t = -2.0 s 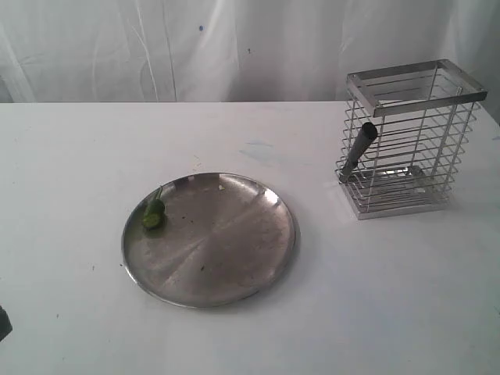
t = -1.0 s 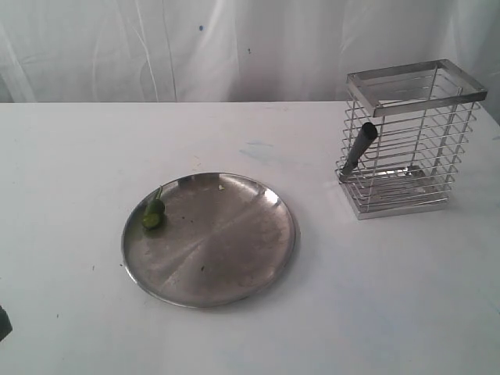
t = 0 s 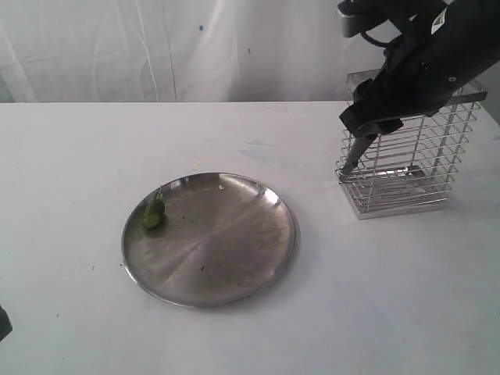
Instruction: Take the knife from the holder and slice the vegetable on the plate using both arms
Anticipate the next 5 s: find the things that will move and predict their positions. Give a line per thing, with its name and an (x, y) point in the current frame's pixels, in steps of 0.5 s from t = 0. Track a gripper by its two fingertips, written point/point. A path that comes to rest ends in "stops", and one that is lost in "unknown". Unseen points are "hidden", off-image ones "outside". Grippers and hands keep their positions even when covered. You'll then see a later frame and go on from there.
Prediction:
black knife: (357, 152) (357, 152) (363, 155) (368, 154) (377, 131) (339, 154) (302, 177) (264, 199) (234, 231) (208, 247) (203, 249)
robot's right gripper: (347, 138)/(379, 120) (335, 159)/(366, 142) (353, 157)/(368, 150) (365, 151)/(377, 145) (374, 122)/(388, 116) (395, 100)/(410, 94) (247, 115)/(262, 106) (261, 201)/(274, 194) (245, 254)/(257, 247) (222, 279)/(233, 271) (218, 284)/(231, 273)

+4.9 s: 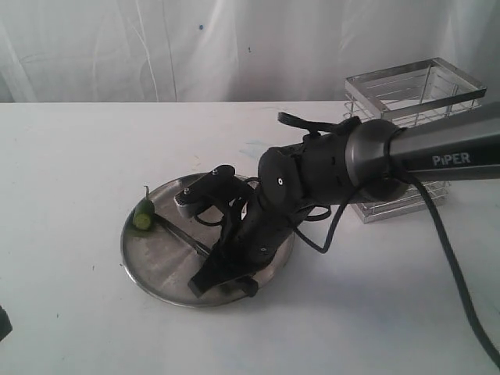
black knife: (203, 249) (202, 248) (211, 227) (220, 206) (236, 198) (229, 184) (222, 173) (240, 138) (245, 122) stops
small green cucumber: (144, 213) (146, 213) (152, 214) (157, 215) (159, 216) (159, 216) (159, 216) (159, 216) (159, 216) hidden hidden
robot's left gripper: (10, 312)/(12, 314) (10, 312)/(12, 314) (10, 312)/(12, 314) (10, 312)/(12, 314) outside outside (94, 243)/(136, 251) (149, 203)/(187, 199) (148, 202)/(184, 204) (145, 216)/(181, 218) (149, 214)/(173, 221)
robot's right gripper: (219, 283)/(230, 273) (219, 289)/(230, 278) (220, 280)/(229, 271) (245, 245)/(255, 236) (261, 236)/(271, 226) (253, 225)/(264, 216) (246, 215)/(257, 206) (266, 174)/(278, 165) (268, 170)/(280, 161) (265, 164)/(276, 155) (265, 164)/(276, 155)

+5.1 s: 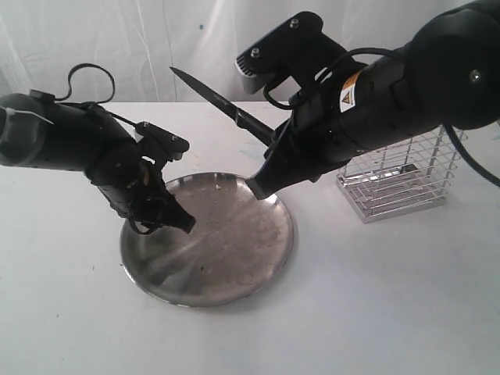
black knife: (243, 120) (299, 170) (311, 218) (267, 245) (250, 253) (243, 254) (242, 248) (242, 250) (243, 251) (244, 253) (244, 256)
robot's left gripper: (143, 208)/(167, 217) (195, 241)/(217, 254) (169, 215)/(206, 237) (165, 195)/(203, 217) (171, 187)/(210, 208) (174, 200)/(211, 221) (176, 198)/(213, 218) (177, 198)/(212, 217) (159, 182)/(196, 194) (152, 189)/(189, 201) (152, 189)/(190, 200)
robot's right gripper: (267, 168)/(279, 159) (317, 216)/(329, 208) (334, 256)/(344, 246) (298, 283)/(306, 272) (279, 294)/(287, 284) (269, 289)/(277, 279) (267, 284)/(275, 273) (267, 291)/(275, 280) (270, 299)/(278, 289) (267, 290)/(276, 281) (269, 298)/(277, 288)

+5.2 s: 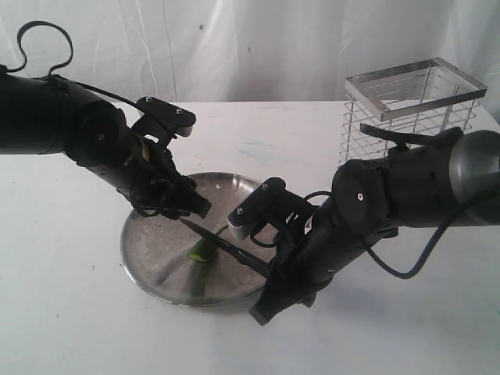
black knife: (245, 257) (245, 257) (245, 257) (246, 260) (247, 263) (249, 266) (251, 269) (252, 272) (253, 273) (257, 274) (271, 276)
robot's left gripper: (157, 192)/(194, 203) (184, 203)/(187, 203) (196, 211)/(199, 212) (203, 214)/(206, 215) (204, 227)/(206, 228) (200, 223)/(202, 224) (196, 235)/(199, 236) (176, 238)/(198, 247) (189, 248)/(216, 259) (193, 250)/(211, 257) (195, 246)/(213, 252)
robot's right gripper: (269, 298)/(277, 288) (269, 298)/(277, 288) (269, 298)/(277, 288) (269, 298)/(277, 288) (270, 300)/(278, 291) (271, 304)/(279, 294) (274, 310)/(282, 301) (274, 310)/(282, 300) (274, 310)/(282, 300) (276, 313)/(284, 303) (305, 327)/(312, 316)

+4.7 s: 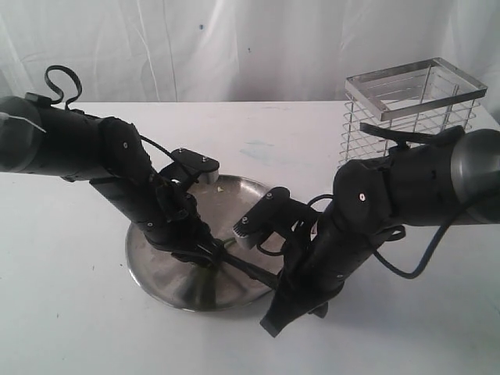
black knife: (259, 274) (278, 277) (287, 279) (275, 267) (281, 270) (275, 256) (252, 256) (240, 260) (231, 261) (225, 259) (224, 259)
small green cucumber: (209, 252) (213, 248) (213, 248) hidden (187, 250) (189, 249) (192, 250) (189, 248) stops
cucumber stem piece: hidden hidden hidden hidden (230, 235) (218, 236) hidden hidden hidden hidden hidden
robot's left gripper: (193, 249)/(211, 255) (196, 243)/(213, 250) (196, 243)/(214, 249) (195, 244)/(213, 250) (194, 232)/(211, 238) (189, 227)/(208, 234) (133, 184)/(159, 190) (133, 193)/(159, 197) (136, 192)/(163, 195) (151, 192)/(177, 195) (154, 190)/(181, 192)
robot's right gripper: (281, 316)/(289, 306) (306, 317)/(313, 306) (325, 319)/(330, 307) (307, 301)/(312, 289) (325, 302)/(329, 289) (316, 296)/(321, 284) (290, 294)/(298, 283) (267, 314)/(277, 304) (254, 308)/(264, 299) (244, 305)/(254, 296) (245, 313)/(255, 304)

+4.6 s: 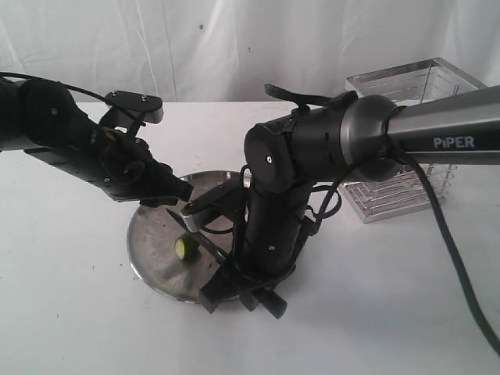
black knife: (224, 259) (223, 259) (223, 260) (222, 261) (223, 262) (224, 262) (222, 263) (223, 262) (223, 262) (223, 266) (224, 271)
robot's left gripper: (154, 190)/(181, 193) (155, 188)/(181, 190) (163, 208)/(178, 209) (170, 206)/(173, 207) (174, 197)/(177, 197) (179, 195)/(182, 195) (179, 214)/(182, 214) (177, 205)/(180, 206) (177, 206)/(180, 206) (179, 209)/(182, 210) (179, 209)/(182, 210)
robot's right gripper: (246, 309)/(256, 300) (244, 312)/(255, 303) (244, 311)/(254, 303) (244, 311)/(254, 302) (244, 311)/(254, 302) (246, 313)/(256, 304) (245, 312)/(255, 303) (246, 312)/(256, 303) (247, 309)/(256, 300) (249, 320)/(258, 311) (249, 320)/(258, 312)

